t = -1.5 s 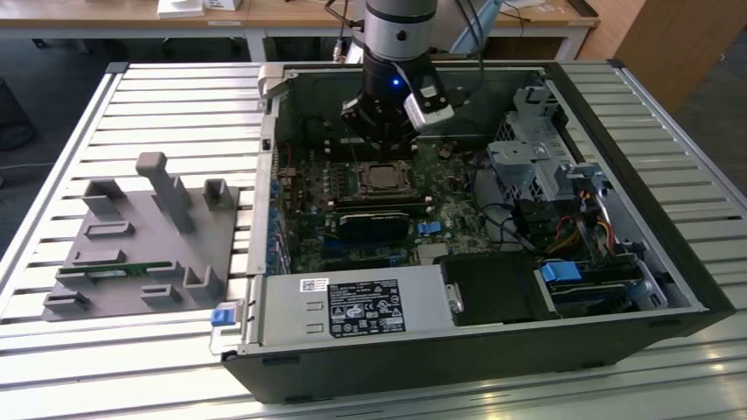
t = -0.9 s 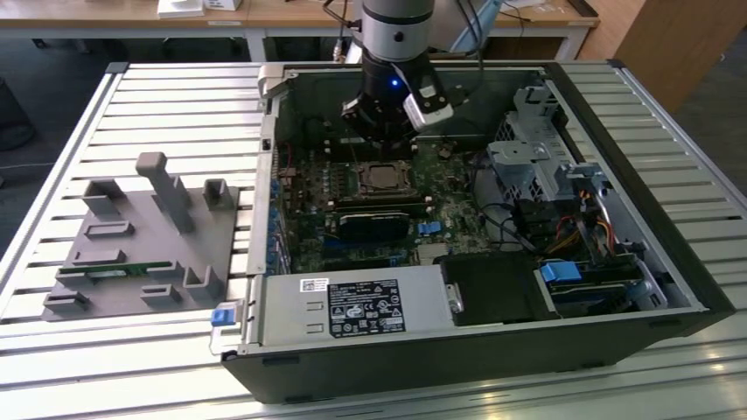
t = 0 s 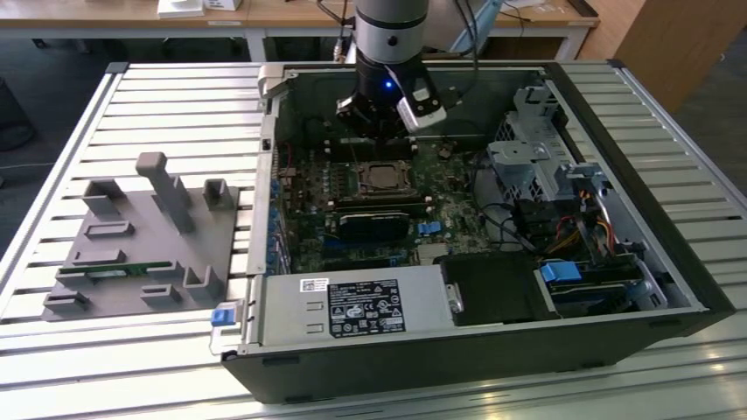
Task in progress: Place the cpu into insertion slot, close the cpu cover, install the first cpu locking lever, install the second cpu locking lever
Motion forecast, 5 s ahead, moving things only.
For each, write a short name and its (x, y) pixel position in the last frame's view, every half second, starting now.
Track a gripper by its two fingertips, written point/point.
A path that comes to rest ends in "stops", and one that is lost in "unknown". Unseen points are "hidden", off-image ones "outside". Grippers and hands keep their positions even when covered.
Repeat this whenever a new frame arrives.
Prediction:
gripper: (380, 162)/(379, 162) (374, 163)/(374, 163) (371, 163)/(370, 163) (368, 163)/(368, 163) (366, 164)/(366, 164) (365, 164)/(364, 164) (362, 165)/(362, 165) (359, 165)/(359, 165) (354, 166)/(353, 166) (348, 166)/(348, 166) (345, 166)/(345, 166)

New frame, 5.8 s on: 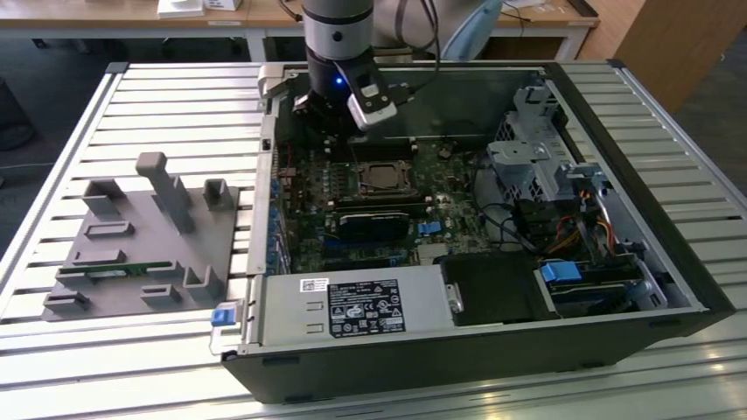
metal cpu locking lever: (354, 150) (354, 150) (354, 150) (354, 150) (354, 150) (356, 150) (372, 153) stops
gripper: (343, 161)/(343, 161) (343, 157)/(342, 157) (342, 155)/(341, 155) (341, 151)/(341, 151) (342, 150)/(341, 150) (347, 149)/(347, 149) (362, 148)/(361, 148) (364, 149)/(364, 149) (365, 149)/(364, 149) (366, 152)/(366, 152) (372, 153)/(371, 153)

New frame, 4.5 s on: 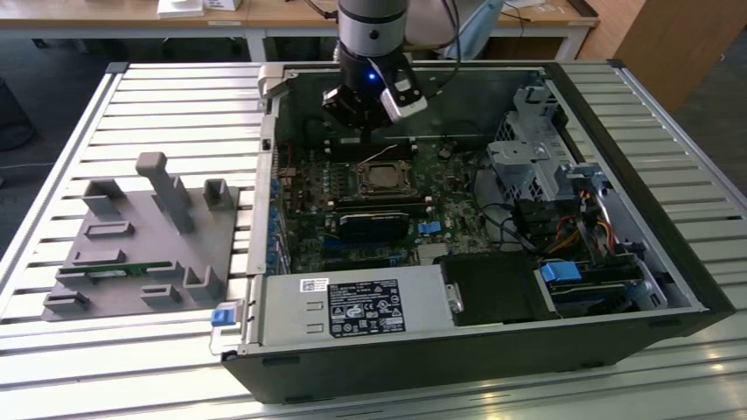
gripper: (366, 152)/(366, 152) (372, 153)/(371, 153) (372, 156)/(372, 156) (374, 156)/(373, 156) (375, 156)/(375, 156) (377, 156)/(377, 156) (380, 156)/(380, 156) (381, 156)/(380, 156) (382, 157)/(382, 157) stops

